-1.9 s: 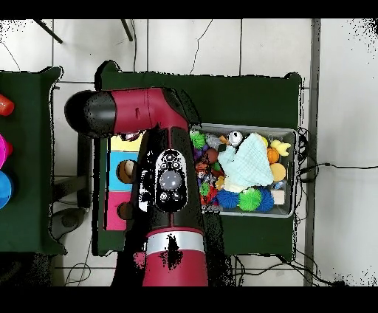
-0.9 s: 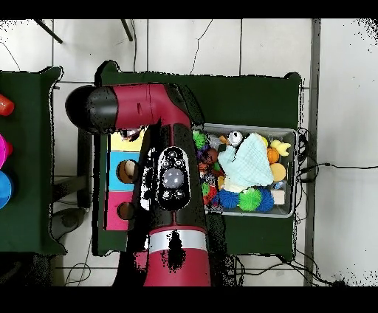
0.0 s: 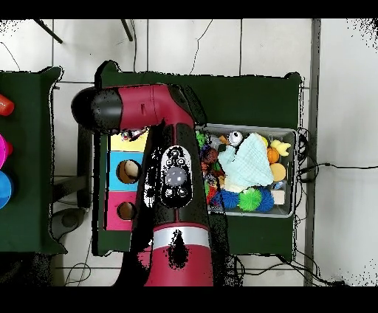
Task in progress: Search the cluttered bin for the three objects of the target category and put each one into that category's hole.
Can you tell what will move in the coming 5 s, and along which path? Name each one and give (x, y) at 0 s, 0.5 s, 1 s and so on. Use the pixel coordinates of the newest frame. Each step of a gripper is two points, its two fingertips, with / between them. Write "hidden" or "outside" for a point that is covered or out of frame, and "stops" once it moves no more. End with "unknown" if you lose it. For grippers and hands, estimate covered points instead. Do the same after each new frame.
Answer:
gripper: (141, 121)/(141, 121) (149, 122)/(149, 122) (153, 120)/(153, 120) (152, 125)/(152, 125) (154, 133)/(154, 133) (151, 138)/(151, 138) (144, 140)/(144, 140) (142, 141)/(142, 141) (140, 142)/(140, 142) (132, 144)/(132, 144) (115, 148)/(115, 148)

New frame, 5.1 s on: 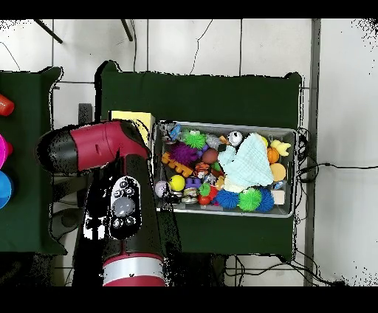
gripper: (112, 149)/(112, 149) (111, 150)/(111, 150) (116, 145)/(116, 145) (120, 144)/(120, 144) (121, 144)/(121, 144) (125, 140)/(125, 140) (132, 133)/(132, 133) (133, 131)/(133, 131) (133, 131)/(133, 131) (135, 133)/(135, 133) (139, 131)/(139, 131)

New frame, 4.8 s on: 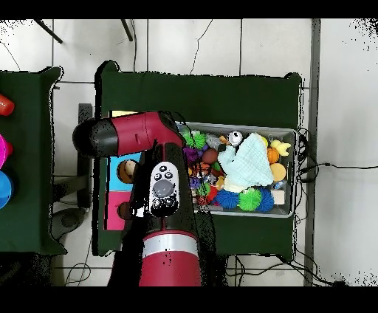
gripper: (139, 134)/(139, 134) (139, 135)/(139, 135) (139, 133)/(139, 133) (140, 134)/(140, 134) (148, 131)/(148, 131) (148, 130)/(148, 130) (147, 131)/(147, 131) (144, 132)/(144, 132) (140, 120)/(140, 120) (132, 105)/(132, 105) (125, 106)/(125, 106)

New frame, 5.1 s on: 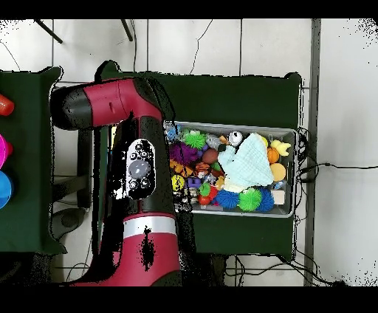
gripper: (124, 106)/(124, 106) (122, 107)/(122, 107) (122, 116)/(122, 116) (125, 124)/(125, 124) (126, 128)/(126, 128) (129, 130)/(129, 130) (132, 131)/(132, 131) (140, 134)/(140, 134) (141, 134)/(141, 134) (141, 134)/(141, 134) (137, 136)/(137, 136)

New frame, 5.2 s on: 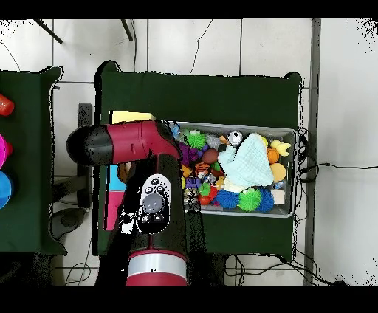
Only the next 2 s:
gripper: (139, 137)/(139, 137) (142, 142)/(142, 142) (142, 141)/(142, 141) (148, 144)/(148, 144) (167, 145)/(167, 145)

